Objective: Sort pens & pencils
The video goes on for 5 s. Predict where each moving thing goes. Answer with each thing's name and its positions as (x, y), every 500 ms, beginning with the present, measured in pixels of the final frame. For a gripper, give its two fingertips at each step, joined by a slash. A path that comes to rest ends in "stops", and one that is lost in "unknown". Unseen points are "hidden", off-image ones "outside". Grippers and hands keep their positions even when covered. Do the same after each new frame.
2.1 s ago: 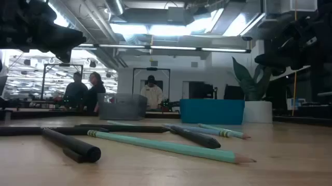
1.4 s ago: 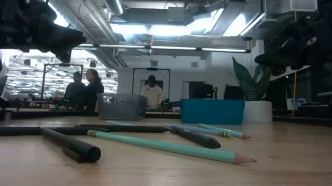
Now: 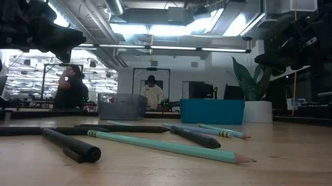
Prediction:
robot's left gripper: (85, 40)/(82, 37) (85, 40)/(82, 37) (85, 40)/(82, 36) (85, 40)/(82, 37) (85, 37)/(82, 34) (93, 14)/(91, 12) (103, 7)/(101, 4) (119, 14)/(117, 11) (126, 21)/(124, 18) (128, 31)/(126, 29) (129, 40)/(127, 39)
robot's right gripper: (256, 60)/(254, 61) (256, 59)/(254, 61) (256, 59)/(254, 61) (257, 57)/(256, 59) (261, 26)/(259, 29) (251, 11)/(250, 13) outside (224, 5)/(222, 7) (217, 20)/(216, 23) (213, 54)/(213, 56) (213, 71)/(215, 72)

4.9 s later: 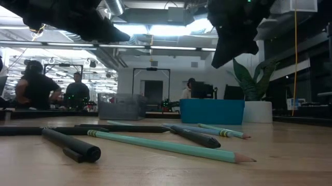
mint green pencil: (224, 131) (224, 131) (224, 131) (224, 131) (224, 131) (230, 131) (240, 131) (244, 131) (247, 131) (248, 130) (245, 124)
robot's left gripper: (129, 39)/(127, 38) (129, 40)/(127, 39) (127, 43)/(126, 42) stops
robot's right gripper: (212, 67)/(214, 69) (210, 85)/(212, 86) (204, 86)/(209, 88) (202, 89)/(213, 94) (204, 121)/(216, 124) (208, 130)/(220, 132) (222, 134)/(232, 133) (226, 136)/(236, 135) (231, 136)/(236, 136) (232, 136)/(235, 136) (222, 127)/(224, 127)

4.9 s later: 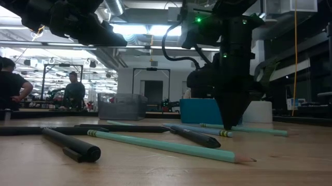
mint green pencil: (248, 130) (229, 100) (210, 70) (210, 54) (214, 42) (216, 39) (214, 44) (210, 64) (210, 75) (212, 84) (217, 91)
robot's left gripper: (126, 44)/(124, 44) (125, 45)/(123, 44) (125, 45)/(123, 45) (124, 47)/(122, 47) (124, 49)/(122, 48) (123, 49)/(121, 49) (123, 50)/(121, 50) (123, 50)/(121, 50) (123, 50)/(121, 49) stops
robot's right gripper: (225, 130)/(228, 130) (209, 110)/(211, 111) (196, 71)/(198, 71) (199, 43)/(201, 43) (210, 35)/(211, 35) (208, 38)/(209, 37) (209, 41)/(210, 41) (202, 66)/(203, 66) (201, 71)/(202, 71) (205, 78)/(206, 78) (213, 89)/(214, 90)

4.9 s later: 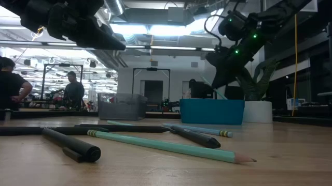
robot's left gripper: (124, 48)/(122, 48) (124, 47)/(122, 47) (124, 47)/(122, 47) (124, 47)/(122, 47) (129, 38)/(128, 38) (109, 24)/(107, 23) (100, 23)/(97, 21) (99, 25)/(96, 23) (99, 26)/(96, 24) (95, 23)/(92, 21) (84, 13)/(80, 10)
robot's right gripper: (211, 87)/(212, 88) (215, 98)/(216, 98) (213, 97)/(215, 98) (197, 76)/(199, 78) (195, 51)/(196, 54) (193, 41)/(193, 44) (193, 19)/(193, 22) (203, 16)/(204, 17) (188, 41)/(189, 41) (191, 70)/(191, 71) (189, 85)/(192, 87)

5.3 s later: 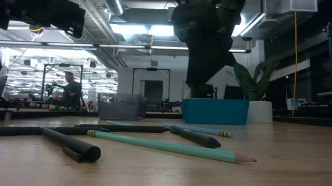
light blue pencil: (197, 130) (197, 130) (197, 130) (197, 130) (197, 130) (197, 130) (198, 129) (198, 129) (197, 129) (192, 125) (184, 105)
robot's left gripper: (83, 12)/(79, 9) (83, 12)/(79, 9) (83, 12)/(79, 10) (83, 13)/(79, 10) (83, 16)/(78, 13) (83, 16)/(78, 14) (83, 16)/(78, 13) (83, 16)/(78, 13) (82, 18)/(77, 15) (82, 18)/(77, 15) (81, 21)/(77, 18)
robot's right gripper: (187, 85)/(194, 89) (187, 100)/(193, 102) (186, 115)/(192, 116) (182, 131)/(189, 131) (183, 135)/(189, 134) (190, 137)/(194, 137) (193, 138)/(197, 138) (195, 138)/(196, 138) (194, 138)/(195, 138) (179, 123)/(180, 123) (179, 106)/(179, 106)

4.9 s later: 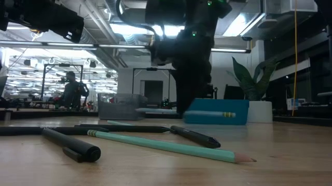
light blue pencil: (185, 113) (178, 76) (185, 38) (192, 74) (200, 111) (154, 155) (143, 166) stops
mint green pencil: (172, 147) (172, 147) (172, 147) (172, 147) (172, 147) (159, 153) (152, 157) (149, 160) stops
robot's left gripper: (81, 20)/(77, 18) (81, 24)/(76, 21) (80, 26)/(75, 24) (80, 26)/(75, 24) (80, 27)/(75, 24) (80, 27)/(75, 24) (80, 27)/(75, 24) (79, 27)/(75, 25) (79, 28)/(74, 25) (79, 29)/(74, 26) (78, 33)/(73, 30)
robot's right gripper: (178, 112)/(179, 112) (176, 77)/(176, 77) (181, 42)/(182, 42) (198, 31)/(198, 31) (208, 54)/(208, 54) (201, 74)/(201, 74) (195, 67)/(195, 67) (180, 46)/(180, 47) (175, 60)/(174, 62) (156, 46)/(153, 49) (135, 61)/(133, 64)

